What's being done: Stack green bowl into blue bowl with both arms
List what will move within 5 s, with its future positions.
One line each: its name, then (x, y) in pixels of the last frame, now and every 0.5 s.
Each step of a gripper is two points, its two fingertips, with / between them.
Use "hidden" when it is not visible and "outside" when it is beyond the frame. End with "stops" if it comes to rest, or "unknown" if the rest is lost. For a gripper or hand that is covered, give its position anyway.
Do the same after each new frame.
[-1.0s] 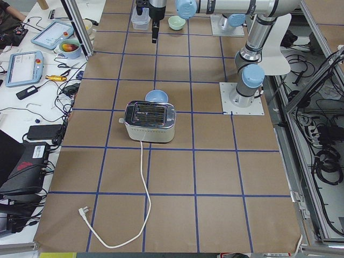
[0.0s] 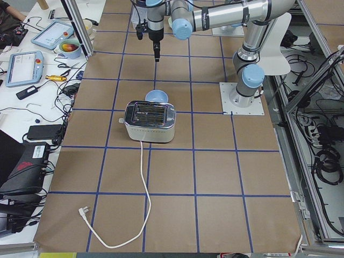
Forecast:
blue bowl: (156, 98) (156, 98) (156, 98) (155, 97) (156, 86) (159, 54) (159, 52) stops
green bowl: (177, 23) (177, 23) (177, 23) (177, 23) (177, 23) hidden hidden hidden hidden hidden (156, 42)
right gripper: (157, 61)/(157, 58) (157, 80)/(157, 76) (156, 97)/(156, 93) (155, 94)/(155, 91) (155, 80)/(155, 78) (158, 48)/(158, 46) (156, 44)/(156, 42) (154, 40)/(155, 38) (153, 38)/(154, 36) (156, 38)/(156, 36) (159, 39)/(159, 36)

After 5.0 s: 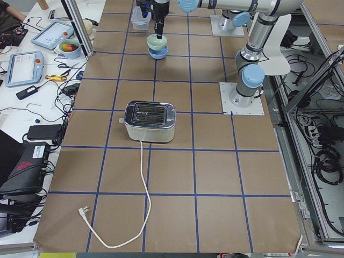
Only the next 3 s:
left gripper: (157, 36)/(157, 34) (155, 32)/(155, 29) (154, 27)/(154, 24) (153, 25)/(153, 22) outside outside outside

